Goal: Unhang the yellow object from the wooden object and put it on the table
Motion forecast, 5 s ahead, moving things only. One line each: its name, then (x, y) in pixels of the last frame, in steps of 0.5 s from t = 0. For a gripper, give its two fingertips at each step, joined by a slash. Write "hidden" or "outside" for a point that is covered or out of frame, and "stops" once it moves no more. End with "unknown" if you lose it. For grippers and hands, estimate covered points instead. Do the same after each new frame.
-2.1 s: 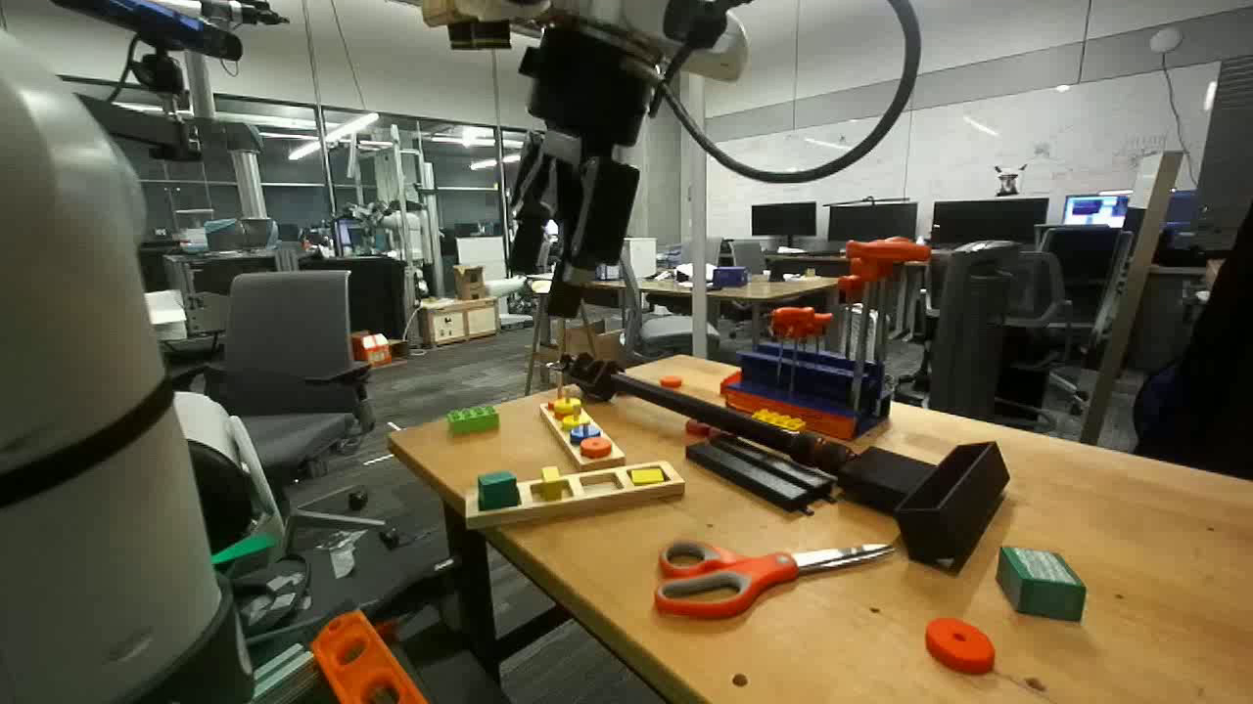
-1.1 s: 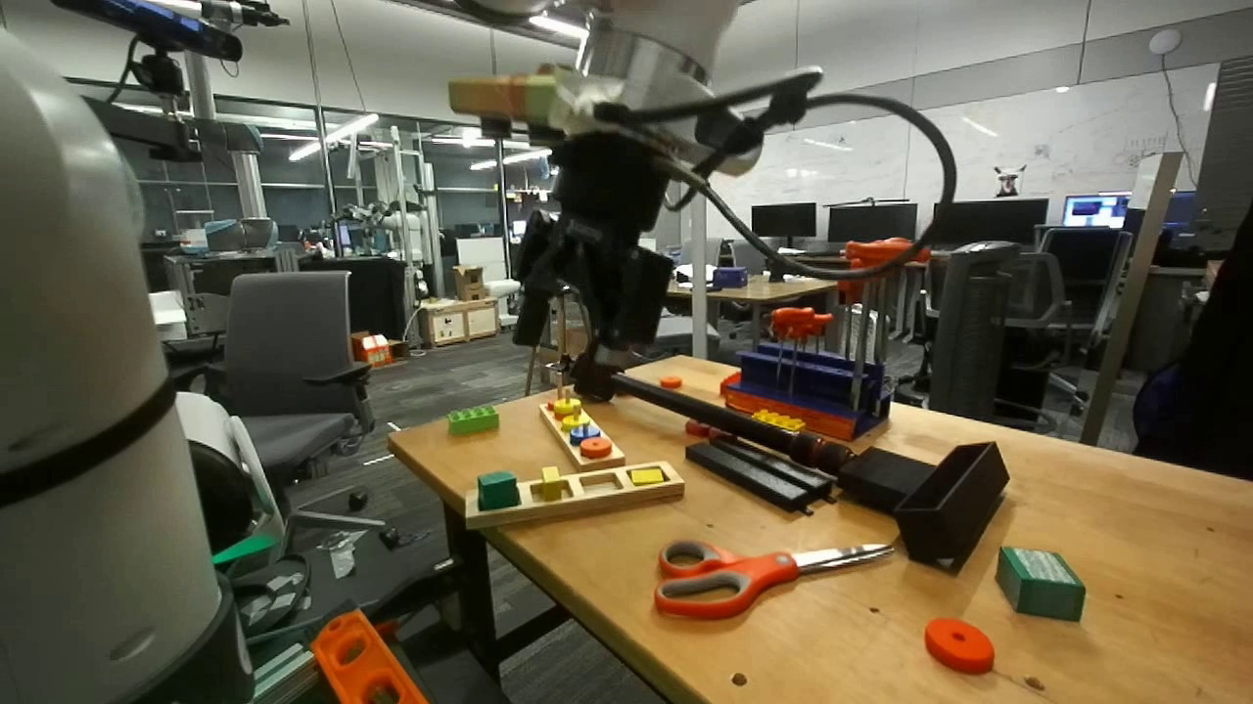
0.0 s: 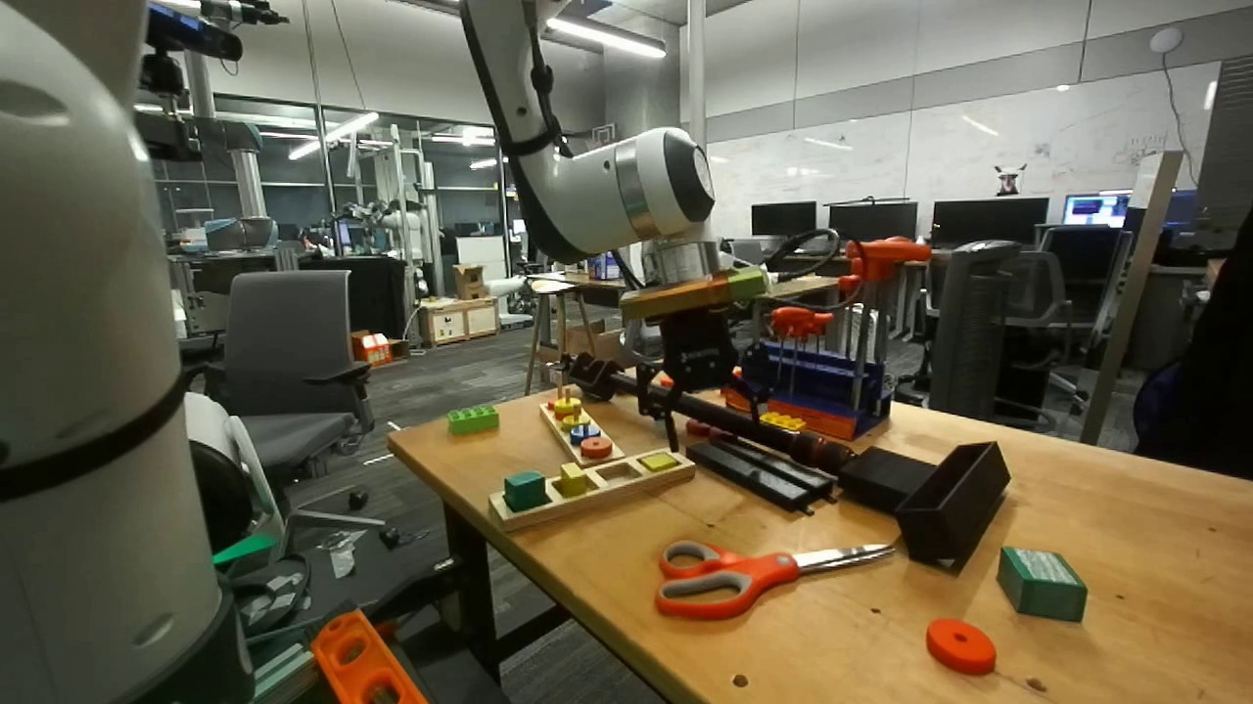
yellow ring: (566, 405) (566, 405) (566, 405) (566, 405) (560, 406) (555, 407) (553, 408) (551, 409) (561, 408) (577, 406) (593, 400)
gripper: (757, 438)/(679, 451) (749, 415)/(673, 419) (681, 412)/(612, 394) (623, 419)/(559, 399) (589, 435)/(525, 428) (582, 432)/(518, 441) (582, 423)/(518, 435) (598, 415)/(534, 427) (608, 418)/(553, 427) (604, 421)/(575, 426) (611, 415)/(582, 419)

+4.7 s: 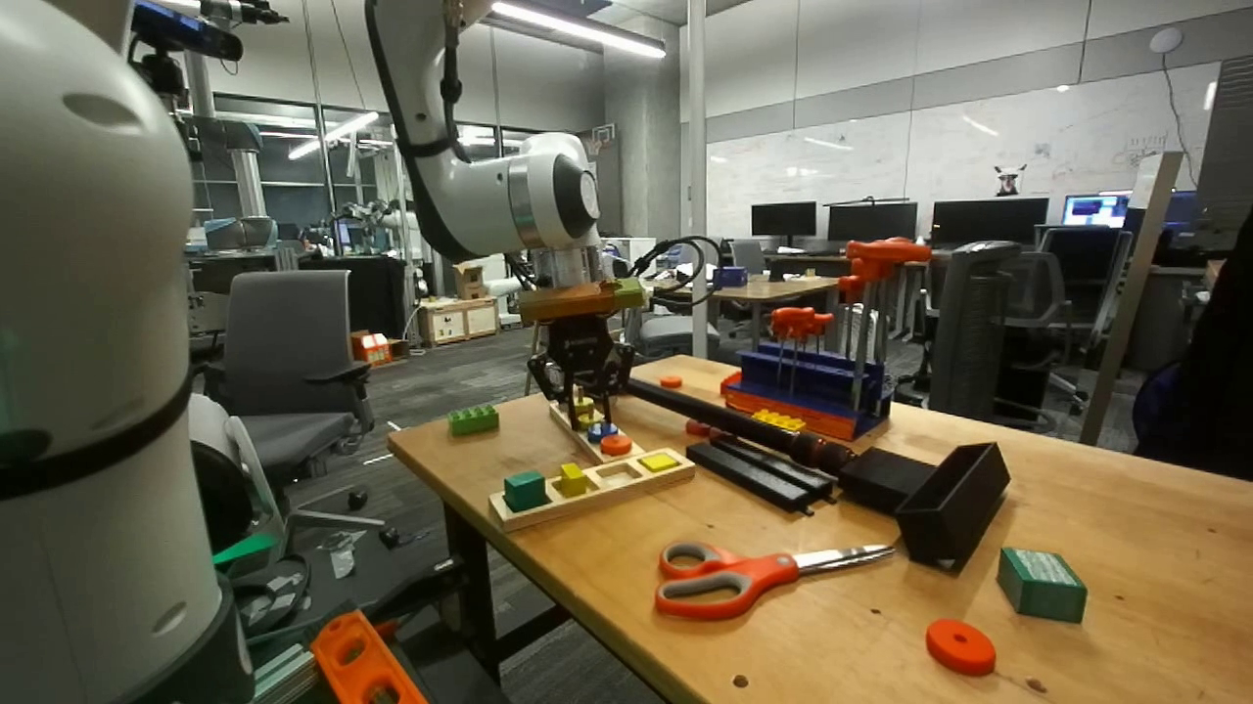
yellow ring: (583, 405) (601, 397) (629, 368) (711, 349) (734, 403) (746, 454) (747, 485) (752, 498) (760, 507) (769, 516) (769, 516)
gripper: (606, 422)/(577, 426) (618, 402)/(590, 407) (646, 369)/(617, 374) (730, 345)/(698, 352) (781, 394)/(746, 399) (764, 465)/(731, 460) (764, 496)/(734, 486) (768, 505)/(736, 492) (782, 508)/(717, 481) (731, 430)/(670, 425) (649, 285)/(600, 313)

